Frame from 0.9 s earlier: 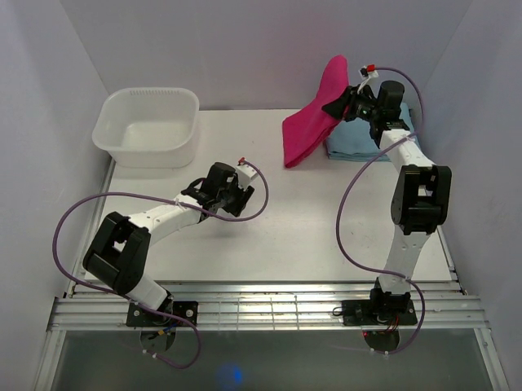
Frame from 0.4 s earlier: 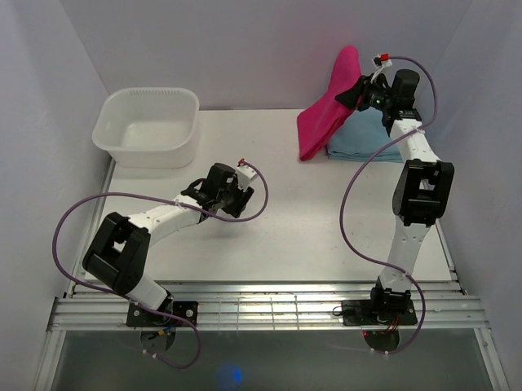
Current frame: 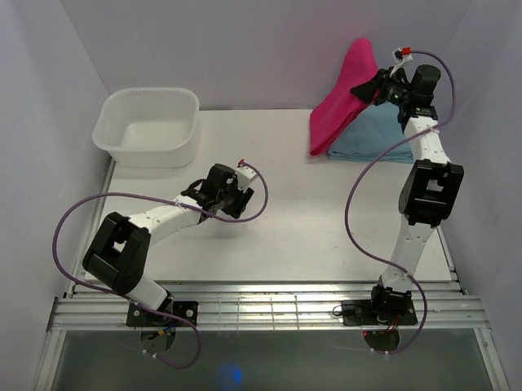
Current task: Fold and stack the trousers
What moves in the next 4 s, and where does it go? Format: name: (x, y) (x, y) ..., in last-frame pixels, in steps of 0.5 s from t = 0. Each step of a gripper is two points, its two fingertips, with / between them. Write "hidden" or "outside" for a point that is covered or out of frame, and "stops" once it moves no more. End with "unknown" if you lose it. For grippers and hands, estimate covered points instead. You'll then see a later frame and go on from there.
pink folded trousers: (342, 101) (354, 127) (358, 127) (363, 126) (368, 126) (372, 128) stops
robot's left gripper: (234, 200)/(245, 209) (233, 201)/(244, 210) (232, 203)/(243, 212) (232, 204)/(242, 213) (231, 204)/(242, 212) (227, 201)/(238, 209) (209, 194)/(226, 201) (190, 198)/(209, 201) unknown
robot's right gripper: (352, 89)/(358, 88) (376, 120)/(382, 121) (382, 133)/(390, 133) (391, 134)/(400, 135) (397, 130)/(406, 132) (408, 132)/(431, 136) (416, 117)/(444, 114) (351, 165)/(370, 155) unknown

